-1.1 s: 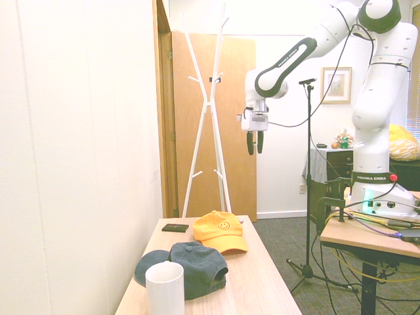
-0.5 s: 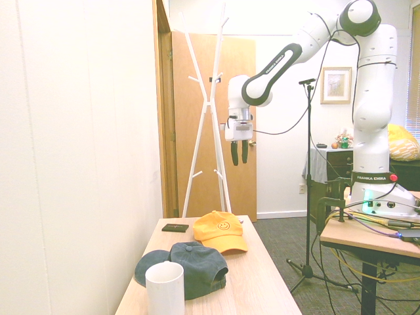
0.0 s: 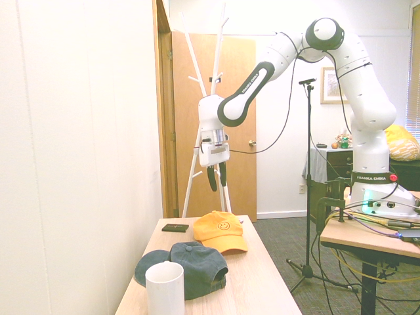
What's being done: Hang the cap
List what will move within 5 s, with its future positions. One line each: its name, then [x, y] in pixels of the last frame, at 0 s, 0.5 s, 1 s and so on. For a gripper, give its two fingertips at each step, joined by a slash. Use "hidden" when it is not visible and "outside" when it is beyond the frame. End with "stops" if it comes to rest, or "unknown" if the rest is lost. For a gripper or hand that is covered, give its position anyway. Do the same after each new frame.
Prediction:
yellow smiley cap: [220, 232] [220, 232] [220, 232] [220, 232] [220, 231] [219, 230] [210, 205] [214, 164] [218, 123] [219, 105] [219, 87]
robot gripper: [215, 191]/[224, 186] [216, 211]/[224, 204] [211, 220]/[219, 212] [210, 218]/[216, 211] [213, 217]/[215, 214] [211, 215]/[214, 212] [206, 181]/[208, 179] [210, 142]/[212, 139] [213, 102]/[215, 100] [214, 85]/[216, 82] [215, 67]/[217, 65]

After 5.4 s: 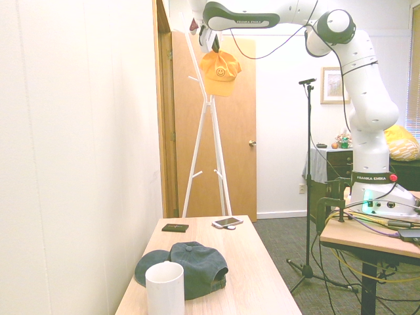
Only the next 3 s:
yellow smiley cap: [220, 72] [218, 85] [216, 97] [218, 98] [219, 100] stops
robot gripper: [216, 53]/[218, 51] [214, 66]/[216, 64] [212, 79]/[214, 77] [213, 81]/[216, 78] [214, 85]/[219, 75] [213, 87]/[219, 74] [206, 98]/[214, 91]

